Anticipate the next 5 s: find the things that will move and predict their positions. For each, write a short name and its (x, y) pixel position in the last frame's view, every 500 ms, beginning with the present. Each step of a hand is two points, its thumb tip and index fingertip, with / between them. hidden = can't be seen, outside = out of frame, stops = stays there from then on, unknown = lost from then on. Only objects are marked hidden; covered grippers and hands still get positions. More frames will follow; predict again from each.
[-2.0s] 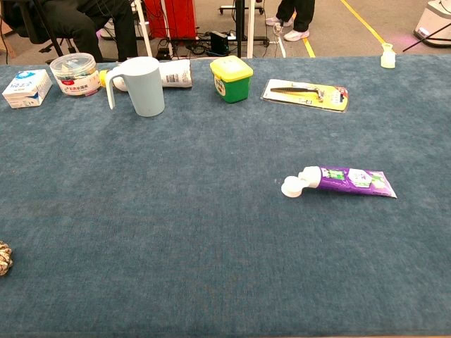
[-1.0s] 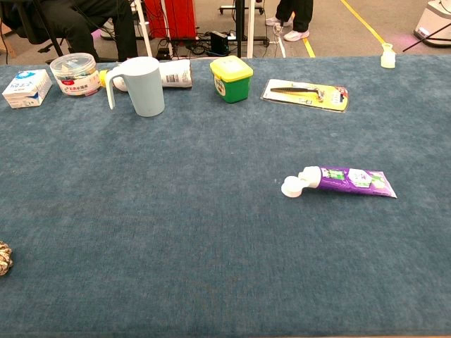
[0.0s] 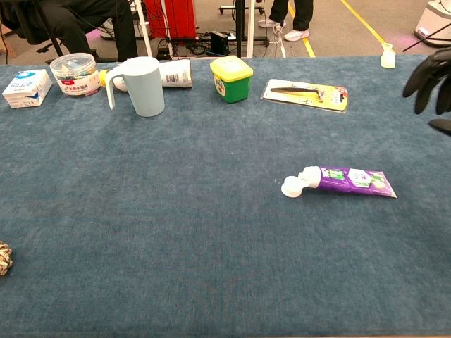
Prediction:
purple toothpaste tube: (342, 182) (342, 182) (342, 182) (342, 182) (341, 181) (340, 181) (341, 182) (342, 187) (342, 190) (340, 185) (336, 166)
right hand: (431, 123)/(405, 94) (369, 151)/(346, 121) (344, 163)/(326, 129) (337, 179)/(323, 143) (333, 188)/(321, 160) (334, 190)/(322, 165) (333, 191)/(320, 161) (327, 192)/(323, 169) (323, 190)/(322, 168) (315, 183)/(316, 160) (313, 162)/(314, 137)

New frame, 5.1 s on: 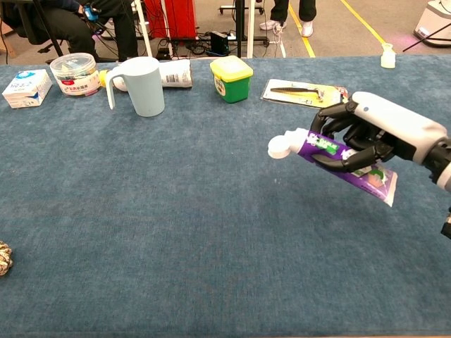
purple toothpaste tube: (335, 161) (327, 158) (307, 130) (296, 120) (289, 116) (289, 113) (293, 111) (294, 124) (298, 132) (300, 134) (304, 126)
left hand: outside outside (100, 93)/(127, 0) (156, 100)/(187, 3) (197, 107)/(230, 6) (211, 110)/(243, 11) (215, 113)/(247, 17) (227, 83)/(250, 0) (242, 66)/(261, 0) (247, 62)/(261, 1) (239, 43)/(246, 8)
right hand: (313, 157)/(314, 132) (305, 155)/(304, 128) (283, 122)/(287, 94) (273, 110)/(278, 80) (266, 105)/(272, 74) (265, 100)/(273, 67) (269, 97)/(279, 59) (270, 114)/(278, 74) (270, 126)/(276, 85) (273, 127)/(279, 87) (279, 117)/(288, 80)

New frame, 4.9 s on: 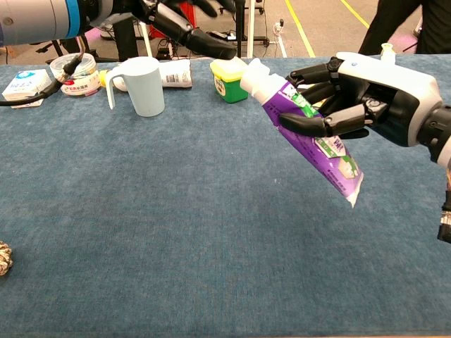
purple toothpaste tube: (306, 128) (297, 118) (302, 107) (306, 98) (303, 98) (305, 99) (307, 105) (311, 111) (316, 114) (320, 116) (322, 118)
left hand: (235, 54)/(236, 7) (257, 0)/(285, 10) (282, 0)/(313, 15) (291, 0)/(315, 21) (302, 0)/(323, 26) (315, 0)/(326, 30) (329, 0)/(331, 34) (344, 0)/(334, 40) (358, 0)/(334, 45) (364, 0)/(337, 45) (368, 0)/(338, 47)
right hand: (280, 119)/(290, 82) (273, 108)/(283, 73) (277, 96)/(288, 63) (282, 88)/(294, 54) (278, 87)/(290, 53) (278, 88)/(290, 53) (280, 95)/(290, 58) (283, 102)/(292, 66) (288, 105)/(295, 71) (290, 107)/(298, 74) (290, 109)/(299, 76)

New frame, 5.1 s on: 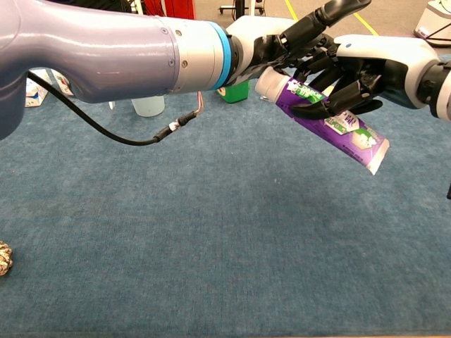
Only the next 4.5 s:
purple toothpaste tube: (322, 118) (322, 120) (326, 119) (342, 132) (345, 144) stops
left hand: (369, 0)/(338, 48) (371, 0)/(341, 45) (330, 0)/(321, 26) (243, 0)/(247, 18) outside outside outside outside outside outside
right hand: (290, 110)/(299, 77) (291, 111)/(299, 78) (296, 109)/(304, 78) (315, 122)/(319, 96) (330, 132)/(324, 125) (339, 116)/(330, 97) outside outside outside outside

